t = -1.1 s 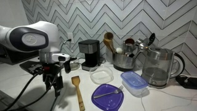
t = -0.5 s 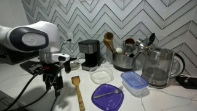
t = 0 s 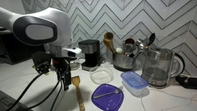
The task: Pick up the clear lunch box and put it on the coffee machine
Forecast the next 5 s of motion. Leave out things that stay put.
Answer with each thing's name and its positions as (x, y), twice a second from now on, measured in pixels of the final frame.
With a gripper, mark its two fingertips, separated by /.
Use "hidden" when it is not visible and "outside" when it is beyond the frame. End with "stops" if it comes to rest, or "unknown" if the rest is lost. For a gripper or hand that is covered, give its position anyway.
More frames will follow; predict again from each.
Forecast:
clear plastic lunch box: (101, 75) (101, 75) (101, 75) (101, 75) (101, 75) (101, 75) (101, 75) (101, 73) (99, 66) (93, 53) (87, 40)
gripper: (66, 90)/(60, 81) (83, 81)/(79, 71) (95, 79)/(91, 70) (101, 82)/(96, 73) (103, 82)/(100, 75) (103, 82)/(102, 79) (103, 83)/(102, 80) (103, 81)/(103, 80) (101, 77)/(101, 76) (96, 75)/(96, 74) (88, 53)/(88, 52)

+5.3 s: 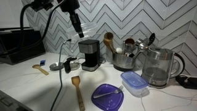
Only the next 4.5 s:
clear plastic lunch box: (83, 31) (84, 31) (86, 31) (89, 35) (90, 37) (89, 37) stops
gripper: (83, 37)/(83, 37) (85, 31)/(84, 31) (89, 36)/(88, 35) (92, 38)/(92, 38) (94, 41)/(93, 41) (92, 41)/(90, 40) (90, 34)/(86, 31) (84, 29)/(78, 27) (80, 34)/(72, 33) (75, 42)/(68, 41)

